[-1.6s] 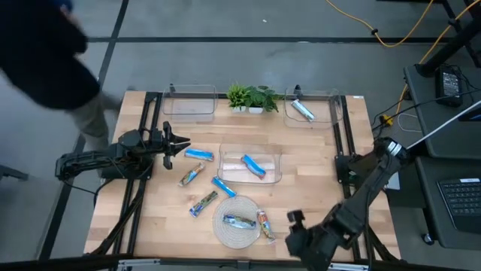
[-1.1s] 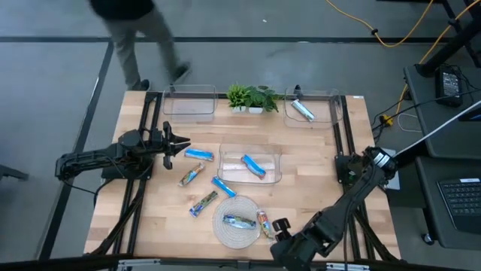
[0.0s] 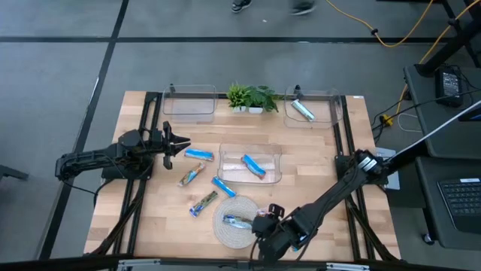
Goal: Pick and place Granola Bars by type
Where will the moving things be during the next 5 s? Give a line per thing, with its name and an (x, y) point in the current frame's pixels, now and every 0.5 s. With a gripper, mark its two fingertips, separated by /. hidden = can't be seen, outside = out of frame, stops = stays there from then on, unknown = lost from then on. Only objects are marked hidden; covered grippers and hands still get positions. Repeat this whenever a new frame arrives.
robot's right gripper: (258, 241)/(261, 227) (260, 234)/(266, 219) (263, 231)/(269, 216) (265, 228)/(272, 214) (262, 230)/(270, 215) (264, 229)/(271, 215) (265, 226)/(269, 218) (270, 229)/(271, 226) (266, 234)/(266, 232) (261, 218)/(261, 216) (247, 187)/(247, 185)

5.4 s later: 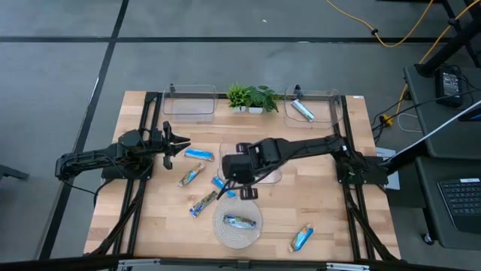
robot's right gripper: (239, 177)/(238, 175) (235, 166)/(235, 164) (241, 165)/(241, 163) (242, 167)/(242, 166) (241, 167)/(241, 165) (242, 167)/(242, 165) (242, 168)/(242, 163) (251, 172)/(251, 165) (274, 221)/(273, 214) (269, 231)/(267, 224) (254, 241)/(251, 234)

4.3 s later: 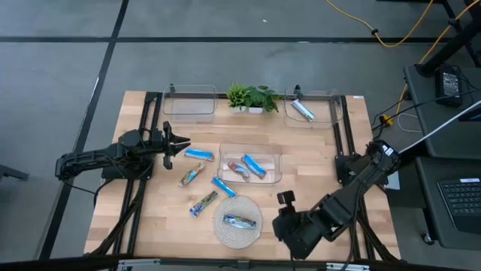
robot's right gripper: (277, 227)/(275, 219) (254, 239)/(251, 232) (254, 244)/(250, 232) (246, 230)/(244, 213) (247, 230)/(246, 214) (247, 229)/(245, 213) (246, 228)/(244, 212) (250, 226)/(249, 211) (248, 224)/(247, 214) (244, 222)/(244, 219) (249, 222)/(248, 216)

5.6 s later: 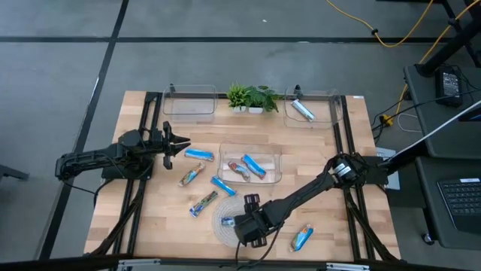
dark blue and green granola bar: (238, 221) (238, 220) (238, 218) (240, 209) (242, 185) (244, 157) (235, 126) (229, 127) (225, 129) (221, 134) (217, 134)
robot's left gripper: (191, 140)/(191, 144) (191, 140)/(191, 144) (191, 140)/(191, 144) (191, 140)/(191, 144) (191, 140)/(191, 144) (191, 140)/(191, 144) (191, 140)/(191, 144) (191, 140)/(191, 144) (187, 135)/(187, 139) (189, 132)/(189, 137) (197, 123)/(200, 137)
robot's right gripper: (249, 227)/(247, 214) (249, 224)/(248, 215) (248, 219)/(248, 218) (250, 213)/(250, 212) (260, 195)/(260, 194) (258, 160)/(258, 159) (247, 126)/(247, 125) (239, 130)/(238, 129) (235, 131)/(234, 130) (232, 134)/(231, 134) (228, 135)/(228, 135)

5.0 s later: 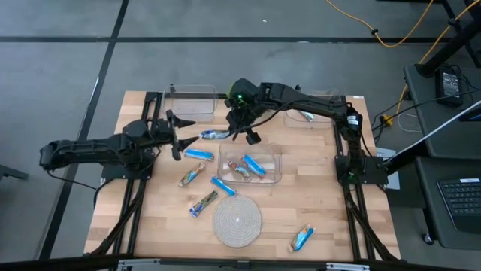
dark blue and green granola bar: (217, 134) (217, 135) (217, 135) (216, 136) (216, 136) (213, 134) (202, 122) (191, 111) (182, 102) hidden hidden
robot's left gripper: (197, 123)/(200, 137) (207, 127)/(208, 142) (208, 132)/(209, 149) (210, 132)/(212, 147) (210, 134)/(211, 140) (210, 135)/(211, 137) (209, 130)/(209, 132) (194, 114)/(194, 115) (182, 100)/(183, 100) (185, 99)/(186, 100) (189, 100)/(190, 101)
robot's right gripper: (228, 135)/(228, 135) (228, 136)/(227, 135) (228, 136)/(227, 135) (227, 136)/(227, 135) (227, 136)/(227, 135) (228, 137)/(226, 134) (235, 126)/(232, 118) (246, 125)/(244, 117) (253, 111)/(252, 104) (260, 107)/(260, 101) (261, 117)/(260, 111)

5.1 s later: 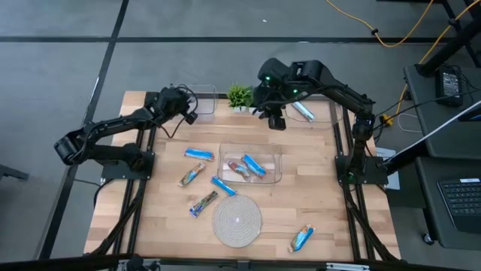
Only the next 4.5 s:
robot's left gripper: (189, 100)/(190, 101) (182, 97)/(189, 103) (178, 95)/(186, 103) (191, 114)/(196, 123) (193, 140)/(195, 149) (193, 144)/(195, 156) (192, 145)/(194, 158) (195, 149)/(197, 162) (197, 152)/(198, 159) (203, 151)/(203, 152)
robot's right gripper: (261, 118)/(260, 112) (256, 113)/(255, 107) (242, 117)/(241, 111) (275, 137)/(275, 130) (286, 151)/(284, 144) (283, 153)/(282, 146) stops

